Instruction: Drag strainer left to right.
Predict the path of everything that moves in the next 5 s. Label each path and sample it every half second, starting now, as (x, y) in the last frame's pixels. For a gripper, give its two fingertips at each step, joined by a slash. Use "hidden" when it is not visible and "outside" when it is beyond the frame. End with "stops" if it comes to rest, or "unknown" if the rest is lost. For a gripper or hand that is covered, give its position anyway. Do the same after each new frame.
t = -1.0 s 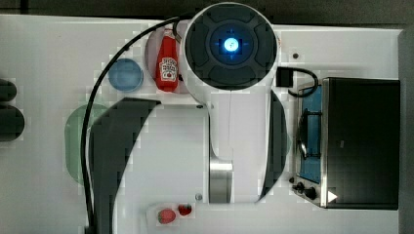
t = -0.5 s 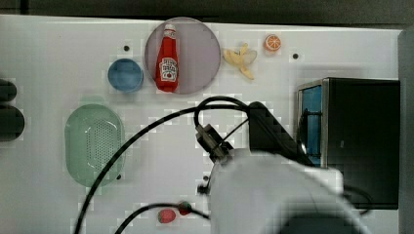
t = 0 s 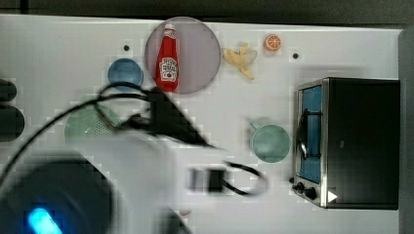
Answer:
green oval strainer: (95, 145) (95, 145) (95, 145) (95, 145) (102, 145) (98, 143) (102, 142) (117, 137) (140, 139) (171, 140) (198, 141)
gripper: (180, 172)/(147, 133) (89, 166)/(70, 134) (64, 176)/(54, 143) (83, 157)/(82, 129) (121, 160)/(122, 135) (116, 158)/(118, 132) (123, 151)/(126, 126) (141, 148)/(145, 123) (161, 155)/(164, 129) (189, 152)/(192, 126) (219, 152)/(221, 126)

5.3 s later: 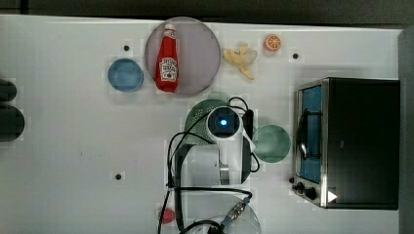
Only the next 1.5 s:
gripper: (228, 151)/(230, 126) (225, 158)/(226, 132) (221, 156)/(212, 126) (238, 167)/(211, 125)

